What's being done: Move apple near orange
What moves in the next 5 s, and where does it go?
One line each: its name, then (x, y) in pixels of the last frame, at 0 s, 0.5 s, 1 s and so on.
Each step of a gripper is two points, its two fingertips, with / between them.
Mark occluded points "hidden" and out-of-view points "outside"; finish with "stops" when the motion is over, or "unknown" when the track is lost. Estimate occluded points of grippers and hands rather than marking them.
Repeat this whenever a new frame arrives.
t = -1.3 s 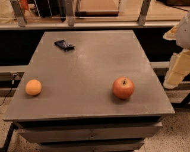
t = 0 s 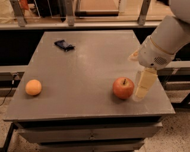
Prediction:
red apple: (123, 88) (123, 88) (123, 88) (123, 89) (122, 87) (114, 82) (97, 71) (81, 64) (74, 64) (66, 68) (55, 75)
robot gripper: (136, 99)/(129, 59) (129, 105)/(122, 64) (125, 105)/(118, 69) (122, 100)/(117, 75) (119, 96)/(114, 77) (111, 90)/(107, 71) (95, 79)/(89, 61) (79, 70)/(73, 54) (72, 70)/(65, 54) (64, 75)/(57, 59) (54, 83)/(44, 66)

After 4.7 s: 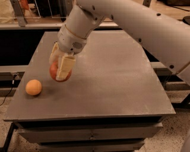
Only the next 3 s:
red apple: (61, 71) (52, 76) (49, 79) (50, 80) (50, 83) (48, 83) (46, 82)
orange: (34, 87) (34, 87) (33, 87) (33, 88) (33, 88) (30, 88) (29, 88)
robot gripper: (59, 79)/(51, 62) (51, 85)/(41, 68) (48, 88)/(38, 71) (50, 89)/(39, 72) (50, 92)/(39, 76) (50, 92)/(38, 74) (50, 94)/(36, 69)

